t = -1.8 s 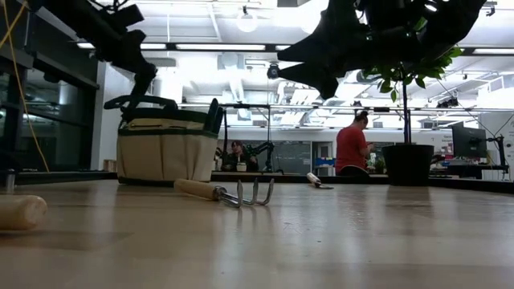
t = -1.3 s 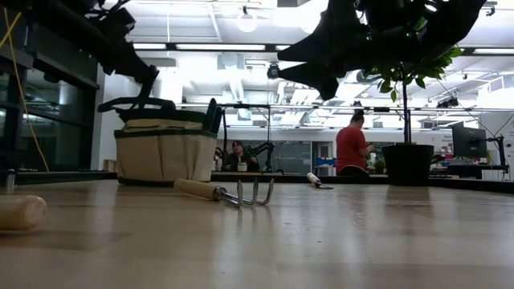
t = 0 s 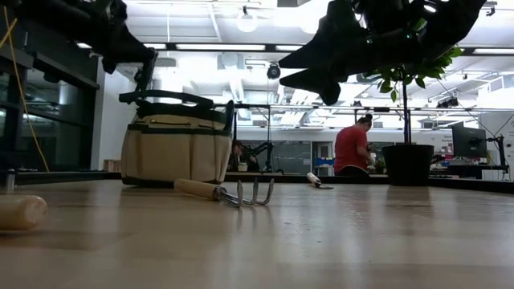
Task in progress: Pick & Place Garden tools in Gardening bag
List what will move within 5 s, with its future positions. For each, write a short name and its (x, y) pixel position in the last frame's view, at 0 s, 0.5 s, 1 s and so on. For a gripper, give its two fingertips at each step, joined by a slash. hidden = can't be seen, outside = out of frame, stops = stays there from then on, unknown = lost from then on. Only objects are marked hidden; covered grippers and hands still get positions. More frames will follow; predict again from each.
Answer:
robot's left gripper: (153, 60)/(153, 57) (148, 57)/(148, 55) (150, 70)/(150, 67) (148, 78)/(149, 76) (149, 82)/(150, 80) (150, 82)/(150, 80) (149, 84)/(150, 79) (150, 78)/(152, 73) (139, 96)/(143, 90) (146, 86)/(148, 80) (156, 54)/(155, 46)

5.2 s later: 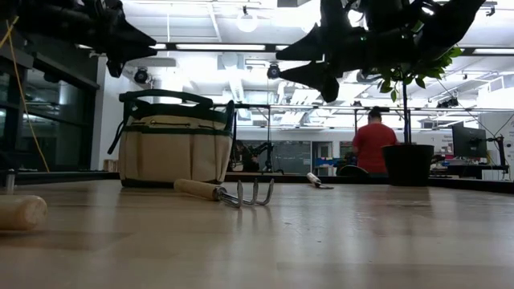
robot's left gripper: (156, 52)/(155, 44) (156, 53)/(155, 44) (156, 54)/(155, 46) (156, 57)/(155, 49) (156, 57)/(155, 49) (155, 60)/(154, 51) stops
robot's right gripper: (275, 59)/(278, 75) (279, 87)/(288, 100) (308, 123)/(323, 131) (312, 138)/(327, 144) (302, 160)/(318, 165) (308, 170)/(324, 172) (306, 169)/(321, 171) (306, 178)/(321, 180) (302, 183)/(318, 186) (305, 185)/(319, 188) (310, 187)/(315, 188)

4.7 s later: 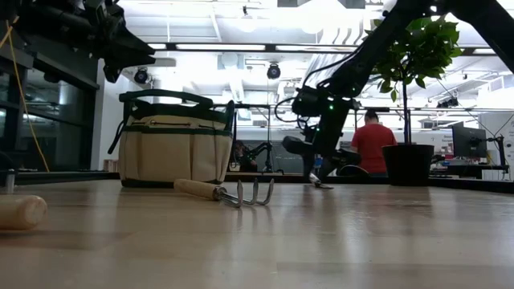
wooden-handled trowel: (320, 181) (328, 181) (306, 153) (274, 110) (228, 80) (192, 66) (188, 62) (188, 60) (185, 41) (185, 35) (184, 30)
robot's left gripper: (154, 61)/(154, 53) (154, 63)/(153, 55) (153, 64)/(153, 56) (153, 65)/(152, 57) (153, 65)/(153, 57) (153, 65)/(153, 57) (153, 66)/(153, 58) (153, 56)/(152, 47) (158, 24)/(153, 13) (181, 39)/(177, 29) (189, 35)/(180, 11)
robot's right gripper: (308, 186)/(318, 188) (309, 187)/(313, 187) (283, 154)/(287, 155) (247, 94)/(252, 96) (205, 35)/(210, 39) (170, 23)/(174, 28) (166, 11)/(167, 15) (170, 20)/(172, 25) outside outside outside

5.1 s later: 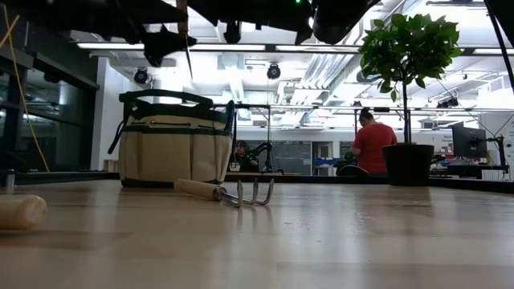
wooden-handled trowel: (184, 28) (186, 34) (186, 36) (186, 37) (186, 41) (184, 50) (167, 44) (165, 45) (166, 47) (166, 55) (165, 67)
robot's left gripper: (195, 39)/(186, 15) (205, 38)/(196, 13) (198, 26)/(194, 13) (197, 28)/(195, 23) (198, 34)/(197, 28) (197, 43)/(197, 38) (178, 35)/(180, 30) (159, 25)/(162, 20) (172, 24)/(177, 20) (171, 39)/(176, 37) (177, 46)/(182, 42)
robot's right gripper: outside outside outside outside/(173, 0) (173, 3)/(181, 17) (204, 23)/(215, 32) (224, 37)/(235, 43) (227, 44)/(238, 49) (248, 59)/(261, 59) (260, 58)/(273, 56) (260, 58)/(273, 56)

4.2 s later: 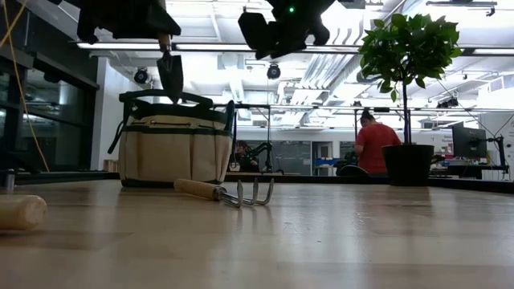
wooden-handled trowel: (167, 48) (166, 60) (165, 72) (164, 82) (165, 82) (168, 79) (165, 89) (167, 108) (166, 116) (164, 119) (162, 120)
robot's left gripper: (172, 31)/(178, 28) (170, 40)/(176, 38) (177, 70)/(182, 67) (175, 65)/(180, 63) (174, 77)/(179, 76) (178, 66)/(183, 66) (172, 82)/(178, 82) (176, 97)/(182, 97) (176, 102)/(182, 101) (171, 110)/(178, 109) (166, 105)/(181, 104)

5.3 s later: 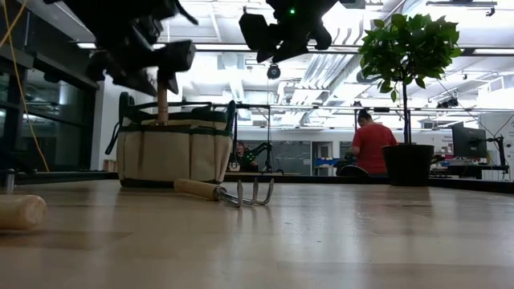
robot's left gripper: (158, 95)/(178, 93) (154, 72)/(173, 69) (152, 76)/(170, 72) (153, 82)/(166, 80) (152, 77)/(166, 75) (152, 63)/(155, 63) (153, 102)/(153, 102) (163, 122)/(163, 122) (172, 118)/(172, 118) (170, 114)/(170, 114) (171, 112)/(171, 112)

